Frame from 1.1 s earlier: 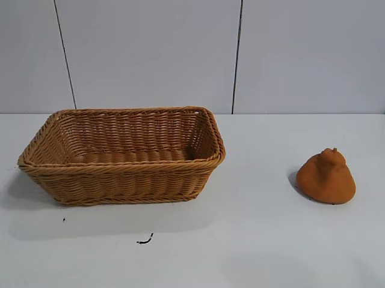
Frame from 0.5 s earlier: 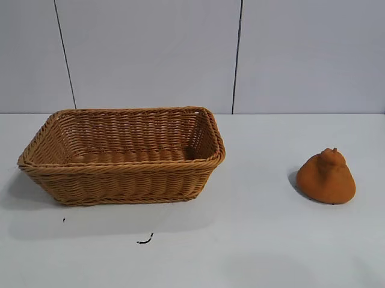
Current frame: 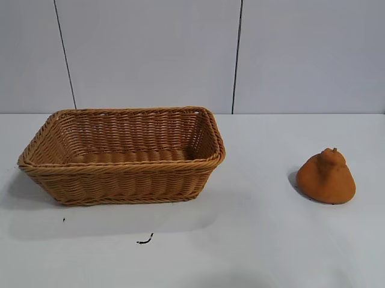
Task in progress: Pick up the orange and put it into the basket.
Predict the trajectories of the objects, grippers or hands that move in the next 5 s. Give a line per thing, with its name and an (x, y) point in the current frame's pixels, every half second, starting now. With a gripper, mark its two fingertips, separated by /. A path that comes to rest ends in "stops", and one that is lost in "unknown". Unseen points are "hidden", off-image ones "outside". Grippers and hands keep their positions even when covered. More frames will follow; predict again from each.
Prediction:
orange pear-shaped soft fruit: (326, 178) (326, 178) (326, 178) (326, 177) (326, 165) (325, 113) (272, 103) (206, 103) (140, 103) (144, 149) (140, 158)
black robot gripper: outside outside (324, 99)/(380, 105) (304, 166)/(361, 173) (311, 160)/(349, 161) (319, 110)/(344, 102) (268, 100)/(289, 90) (203, 100)/(222, 90) (138, 101)/(155, 91) (136, 148)/(160, 138) (119, 96)/(177, 91)

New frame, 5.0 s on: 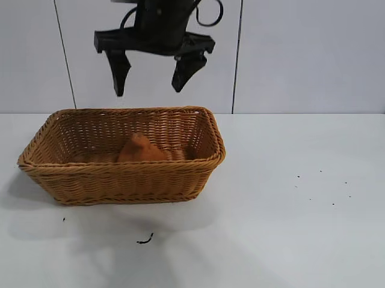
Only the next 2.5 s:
black robot gripper: (119, 96)/(177, 91) (210, 64)/(261, 63) (291, 56)/(342, 61) (308, 77)/(366, 83) outside outside

